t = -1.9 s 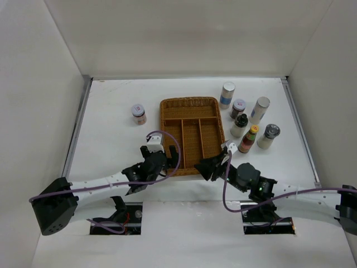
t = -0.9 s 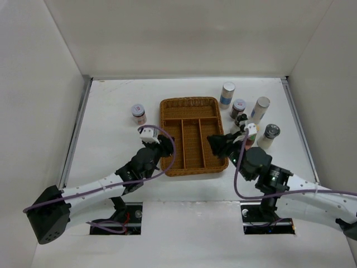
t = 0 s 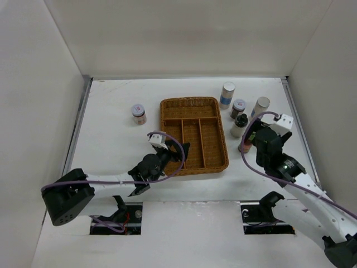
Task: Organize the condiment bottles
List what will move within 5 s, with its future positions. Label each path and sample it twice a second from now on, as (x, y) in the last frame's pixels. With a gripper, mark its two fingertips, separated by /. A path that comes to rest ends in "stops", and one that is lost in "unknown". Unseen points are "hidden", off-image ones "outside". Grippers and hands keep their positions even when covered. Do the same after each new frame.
red sauce bottle with yellow cap: (248, 139) (248, 139) (248, 139) (224, 125) (197, 113) (190, 120) stops
robot's left gripper: (174, 140)/(189, 143) (174, 141)/(189, 144) (172, 141)/(187, 143) (162, 138)/(177, 138) (159, 138)/(174, 137) (158, 138)/(173, 136) (149, 137)/(165, 134) (126, 126)/(144, 117) (126, 117)/(143, 108) (132, 113)/(147, 108) (132, 112)/(144, 108)
robot's right gripper: (251, 126)/(270, 134) (246, 122)/(263, 128) (249, 125)/(257, 127) (230, 103)/(239, 103) (195, 100)/(203, 99) (187, 106)/(194, 104) (183, 106)/(199, 104) (202, 123)/(220, 122) (200, 134)/(217, 130) stops

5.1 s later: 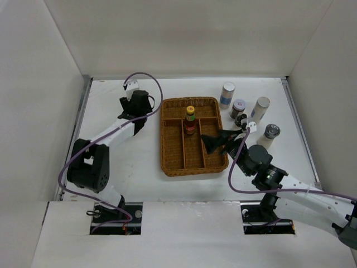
small pinkish jar with white lid: hidden (165, 98) (169, 103) (172, 108) (172, 108) (172, 108) (172, 108) (172, 108) (172, 108) (172, 108) hidden
tall white shaker with blue label: (226, 95) (226, 95) (226, 95) (226, 95) (226, 95) (226, 95) (226, 95) (226, 95) (226, 95) (221, 70) (187, 92)
robot's left gripper: (133, 109)/(144, 106) (156, 91)/(169, 89) (165, 105)/(176, 104) (157, 104)/(176, 100) (151, 124)/(168, 119) (145, 140)/(161, 135) (145, 139)/(162, 134) (133, 141)/(147, 132) (132, 141)/(147, 132) (133, 142)/(147, 133) (129, 142)/(143, 132)
robot's right gripper: (202, 134)/(217, 130) (206, 132)/(222, 128) (213, 129)/(229, 127) (225, 124)/(233, 125) (229, 96)/(248, 101) (224, 82)/(241, 86) (222, 84)/(238, 86) (223, 83)/(236, 85) (224, 86)/(235, 88) (225, 61)/(239, 63) (165, 84)/(179, 79)

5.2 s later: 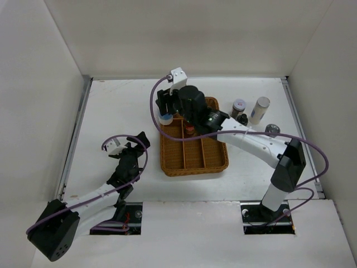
tall white shaker with blue label: (167, 111) (169, 124) (170, 126) stops
white bottle with black cap: (239, 126) (239, 126) (239, 126) (239, 126) (239, 126) (239, 126) (239, 126) (222, 126) (192, 135) (173, 150) (173, 154)
robot's right gripper: (157, 100)/(170, 94) (158, 117)/(170, 111) (159, 119)/(171, 114) (160, 119)/(173, 113) (159, 108)/(175, 101) (237, 109)/(255, 114) (234, 120)/(252, 125) (237, 117)/(249, 121) (184, 131)/(197, 127) (167, 147)/(179, 141) (174, 131)/(193, 125)

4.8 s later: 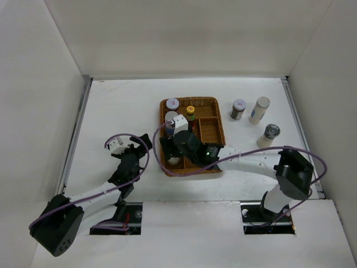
tall white shaker with silver lid: (259, 110) hidden (259, 110) (251, 113) (209, 128) (195, 145) (194, 151) stops
small dark jar with white lid: (238, 109) (238, 109) (238, 109) (238, 109) (238, 109) (238, 109) (238, 109) (238, 109) (238, 110) (239, 111) (228, 120)
robot's right gripper: (163, 148)/(180, 140) (240, 91)/(259, 98) (256, 100)/(273, 107) (259, 102)/(271, 107) (211, 113)/(225, 112) (189, 140)/(202, 136) (186, 145)/(204, 139) (229, 99)/(247, 104) (231, 99)/(246, 104) (234, 103)/(246, 107) (213, 108)/(227, 109)

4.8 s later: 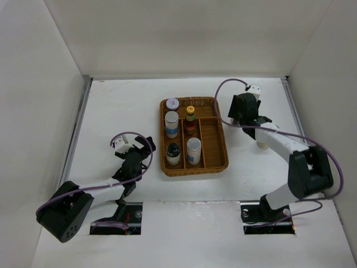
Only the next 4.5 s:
small dark jar with white lid: (237, 116) (216, 125) (209, 128) stops
white grinder with gray top: (268, 136) (268, 136) hidden hidden (268, 136) (262, 133) (223, 142) (218, 145) stops
robot's left gripper: (136, 146)/(150, 137) (136, 145)/(150, 136) (136, 145)/(150, 136) (137, 145)/(151, 136) (137, 143)/(151, 135) (137, 144)/(152, 135) (136, 144)/(150, 135) (132, 144)/(147, 134) (130, 146)/(146, 136) (127, 152)/(145, 143)
robot's right gripper: (233, 110)/(246, 112) (203, 119)/(217, 119) (203, 118)/(219, 118) (262, 113)/(280, 124) (267, 125)/(284, 136) (265, 125)/(277, 132) (217, 130)/(230, 131) (209, 139)/(222, 138) (231, 117)/(248, 123) (248, 127)/(260, 138)

